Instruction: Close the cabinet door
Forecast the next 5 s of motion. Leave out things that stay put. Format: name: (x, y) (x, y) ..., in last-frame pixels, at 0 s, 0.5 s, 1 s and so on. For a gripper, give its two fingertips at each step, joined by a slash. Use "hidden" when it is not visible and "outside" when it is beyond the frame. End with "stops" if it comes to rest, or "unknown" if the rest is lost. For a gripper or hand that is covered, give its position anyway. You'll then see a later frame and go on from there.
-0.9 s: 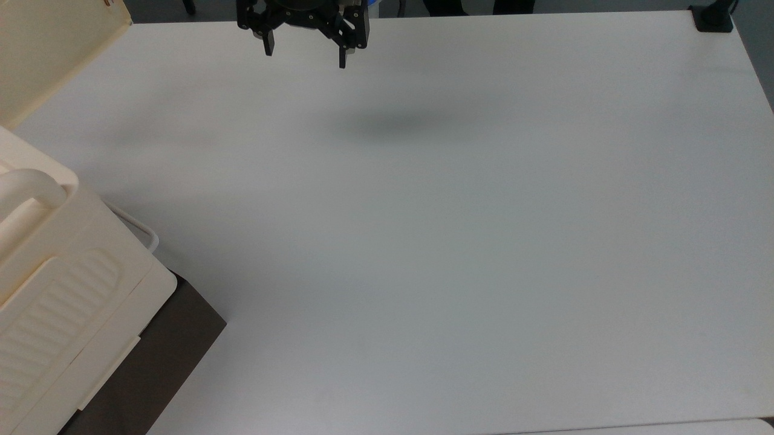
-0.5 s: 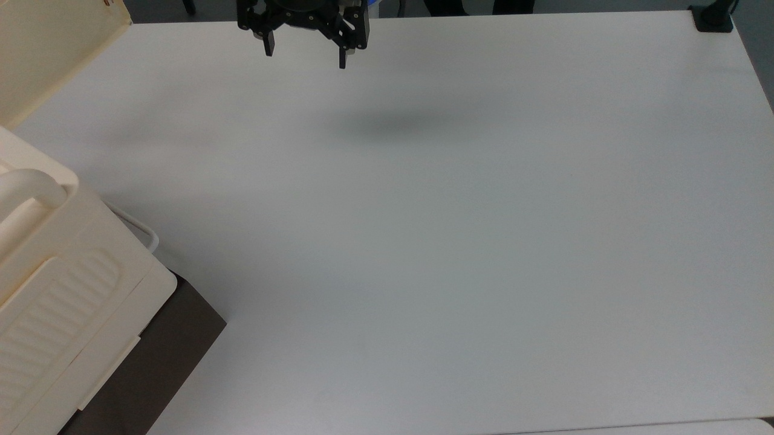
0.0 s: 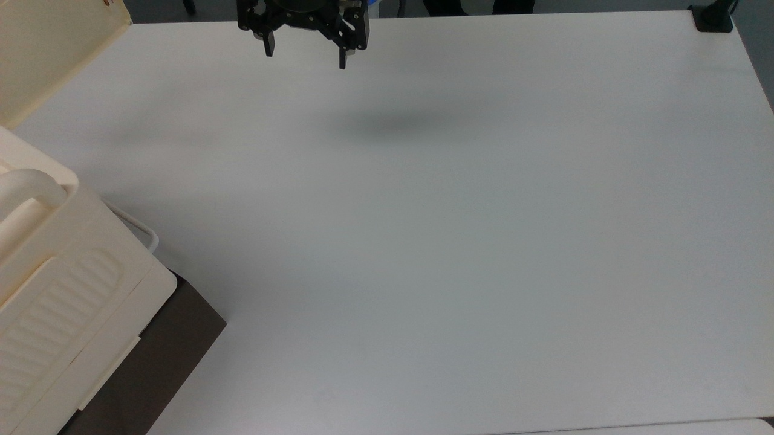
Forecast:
cream cabinet door: (42, 34) (42, 34) (42, 34) (42, 34) (42, 34) (42, 34) (54, 45) (78, 94) (73, 152) (60, 171) (54, 176)
gripper: (273, 50)/(339, 62) (277, 53)/(336, 62) (292, 54)/(301, 55) (214, 5)/(215, 5) outside outside outside (42, 23)/(43, 23) (35, 108)/(35, 109) (19, 136)/(19, 136) (19, 138)/(20, 138)

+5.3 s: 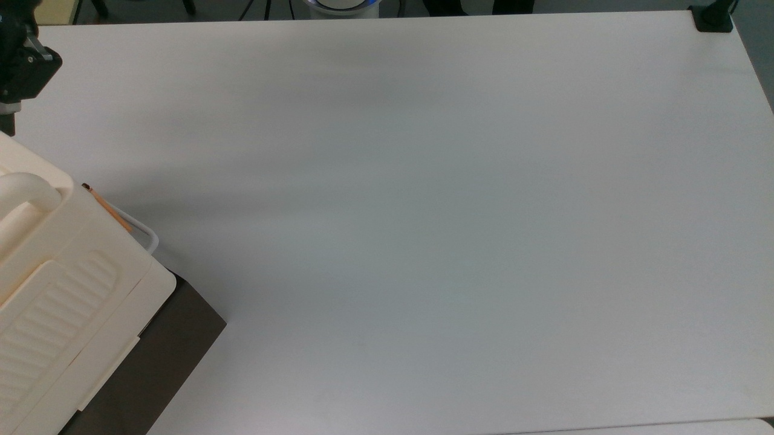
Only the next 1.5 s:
gripper: (4, 137)/(5, 137) (20, 146)/(21, 146) (214, 152)/(215, 153) (335, 74)/(338, 73)

